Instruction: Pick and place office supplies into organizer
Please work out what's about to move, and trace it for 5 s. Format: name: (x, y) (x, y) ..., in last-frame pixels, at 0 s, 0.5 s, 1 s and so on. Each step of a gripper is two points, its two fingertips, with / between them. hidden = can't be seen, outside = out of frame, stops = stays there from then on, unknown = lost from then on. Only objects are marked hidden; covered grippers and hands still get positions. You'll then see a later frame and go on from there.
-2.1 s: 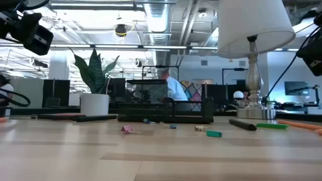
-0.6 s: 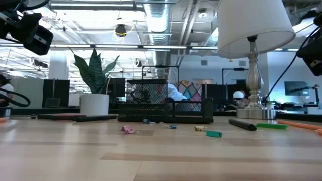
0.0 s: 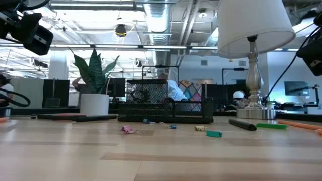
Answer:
robot's left gripper: (38, 17)/(17, 2) (43, 20)/(25, 6) (47, 21)/(31, 5) (61, 15)/(50, 1) outside (81, 16)/(77, 7) (83, 29)/(81, 21) (84, 41)/(82, 33) (79, 44)/(76, 35) (80, 44)/(77, 35) (81, 45)/(78, 36)
robot's right gripper: (299, 53)/(299, 53) (298, 55)/(298, 55) (278, 41)/(278, 41) (264, 49)/(264, 49) (255, 44)/(255, 44) outside outside outside outside (317, 27)/(317, 27) outside

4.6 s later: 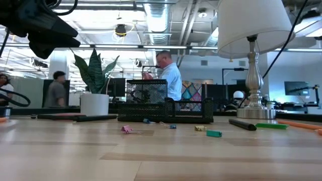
robot's left gripper: (80, 44)/(77, 35) (80, 45)/(78, 37) (80, 48)/(77, 41) (79, 49)/(77, 41) stops

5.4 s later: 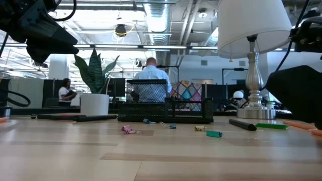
robot's left gripper: (78, 51)/(77, 43) (78, 51)/(77, 44) (78, 52)/(77, 44) (78, 51)/(77, 44) (78, 51)/(77, 44) (78, 52)/(76, 44) (77, 54)/(76, 47) (77, 55)/(75, 49) (76, 57)/(74, 51) (75, 59)/(73, 54) (75, 59)/(73, 54)
robot's right gripper: (321, 128)/outside (315, 135)/outside outside outside outside outside outside (307, 136)/(316, 135) (310, 135)/outside (304, 134)/outside (296, 131)/(318, 129)

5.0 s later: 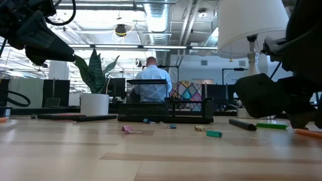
orange pencil with eraser: (306, 127) (306, 127) (305, 127) (304, 127) (286, 125) (289, 126) (294, 120) (239, 70) (161, 18) (155, 21) (157, 41)
green pen: (272, 126) (271, 126) (271, 126) (271, 126) (271, 126) (271, 126) (262, 125) stops
robot's right gripper: (296, 131)/(318, 129) (297, 138)/(316, 137) (308, 141)/outside (313, 142)/outside outside outside outside (272, 43)/(272, 43) outside outside (176, 16)/(176, 16)

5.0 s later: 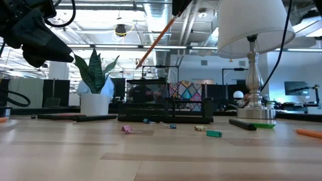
orange pencil with eraser: (157, 41) (165, 60) (166, 72) (164, 78) (158, 86) stops
robot's left gripper: (73, 60)/(71, 53) (73, 60)/(71, 53) (73, 60)/(71, 53) (73, 60)/(71, 53) (74, 60)/(71, 53) (63, 67)/(60, 59) (64, 68)/(61, 61) (64, 68)/(61, 60) stops
robot's right gripper: (176, 16)/(176, 16) (182, 35)/(182, 35) (180, 46)/(180, 46) (178, 48)/(180, 50) (178, 48)/(180, 50) outside outside outside outside outside outside

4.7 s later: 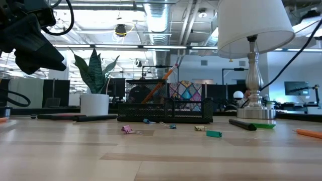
orange pencil: (315, 134) (315, 134) (315, 134) (315, 134) (314, 134) (314, 134) (309, 134) (302, 135) (291, 141) (278, 150) (264, 159)
teal binder clip: (214, 134) (214, 134) (214, 134) (214, 134) (214, 134) (214, 134) (214, 134) (214, 134) (209, 134) (201, 133) (193, 133)

